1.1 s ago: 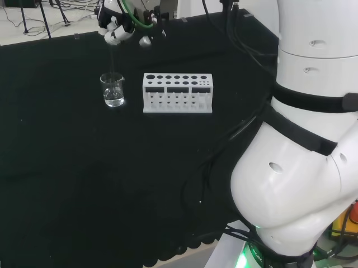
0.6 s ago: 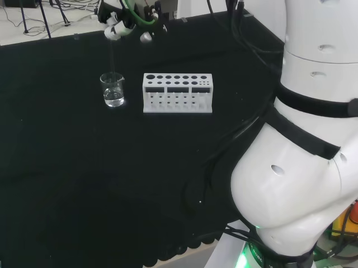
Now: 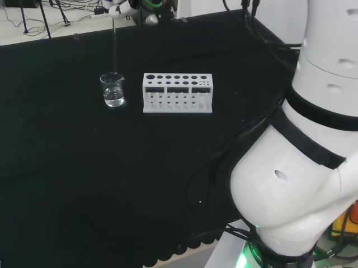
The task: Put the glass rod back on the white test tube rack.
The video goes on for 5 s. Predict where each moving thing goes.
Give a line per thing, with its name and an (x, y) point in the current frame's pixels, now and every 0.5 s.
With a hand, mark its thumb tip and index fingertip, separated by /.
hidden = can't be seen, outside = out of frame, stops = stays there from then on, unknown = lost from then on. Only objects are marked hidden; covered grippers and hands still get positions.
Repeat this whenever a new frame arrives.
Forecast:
clear glass rod: (115, 39) (131, 27) (140, 24) (149, 23) (171, 20) (172, 27) (172, 34) (171, 42) (170, 48) (171, 50) (171, 55)
five-fingered robot hand: (113, 12)/(115, 2) (131, 2)/(133, 0) (141, 0)/(142, 0) (151, 0)/(154, 0) (173, 0)/(175, 0) (173, 0)/(175, 0) (173, 7)/(175, 3) (171, 14)/(174, 7) (171, 21)/(174, 10) (171, 23)/(175, 11) (171, 28)/(175, 17)

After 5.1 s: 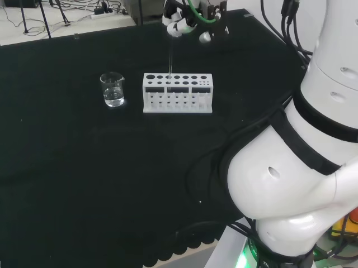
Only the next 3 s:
clear glass rod: (171, 56) (169, 63) (169, 68) (170, 71) stops
five-fingered robot hand: (171, 30)/(175, 18) (170, 37)/(173, 25) (169, 42)/(173, 31) (170, 46)/(173, 36) (172, 48)/(174, 38) (174, 48)/(173, 37) (176, 46)/(172, 34)

